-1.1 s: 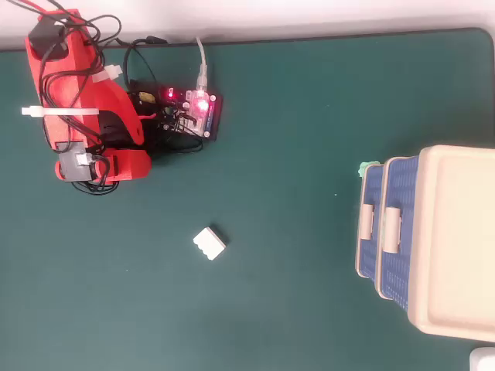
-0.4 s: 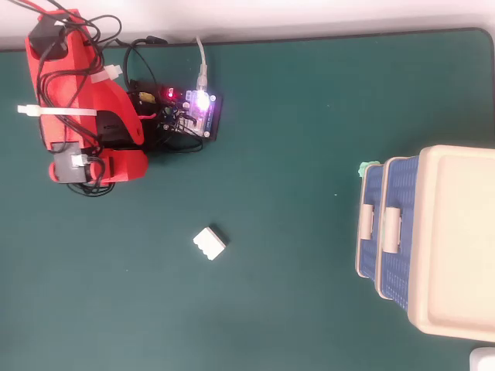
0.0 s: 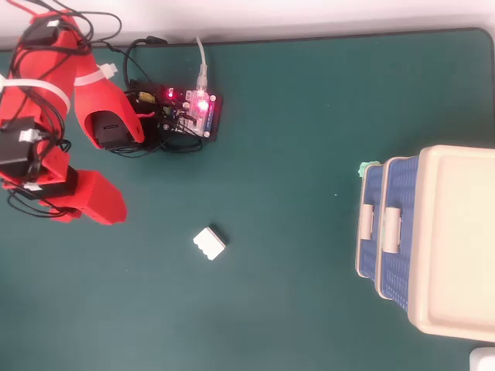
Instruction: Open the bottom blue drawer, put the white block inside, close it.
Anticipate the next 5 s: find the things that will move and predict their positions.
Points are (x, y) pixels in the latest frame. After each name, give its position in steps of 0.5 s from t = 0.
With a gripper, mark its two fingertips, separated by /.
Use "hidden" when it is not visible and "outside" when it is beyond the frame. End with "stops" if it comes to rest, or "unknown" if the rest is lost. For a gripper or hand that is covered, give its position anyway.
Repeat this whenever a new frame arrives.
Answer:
blue plastic drawer: (411, 228) (411, 228) (411, 228) (411, 228) (411, 228) (385, 225) (352, 221) (346, 220) stops
gripper: (100, 245)/(129, 243) (269, 224)/(285, 223) (330, 225)/(336, 220) (368, 233)/(372, 228) (382, 219)/(385, 217) (342, 213)/(345, 212) (297, 221)/(303, 219) (197, 231)/(220, 223) (197, 276)/(215, 256) (208, 274)/(225, 257) (213, 271)/(229, 256)

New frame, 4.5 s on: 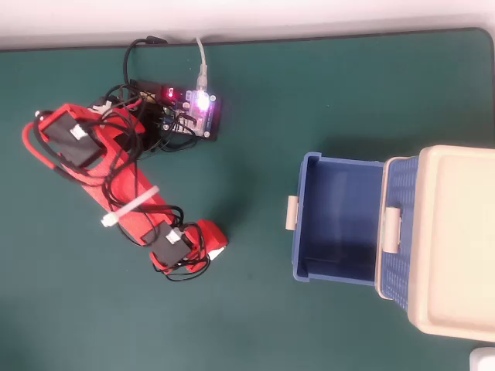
white block: (210, 243) hidden hidden (286, 243) (325, 221) (327, 228) (331, 228) (346, 229) hidden hidden hidden
blue plastic drawer: (346, 220) (346, 220) (346, 220) (346, 220) (346, 220) (346, 220) (350, 221) (375, 224) (411, 228) stops
gripper: (208, 274)/(225, 257) (213, 271)/(229, 256) (214, 268)/(225, 259) (333, 257)/(350, 257) (346, 235)/(363, 234) (278, 222)/(307, 218) (265, 237)/(293, 234) (314, 232)/(339, 226) (365, 235)/(390, 227) (219, 291)/(248, 295) (84, 226)/(111, 225)

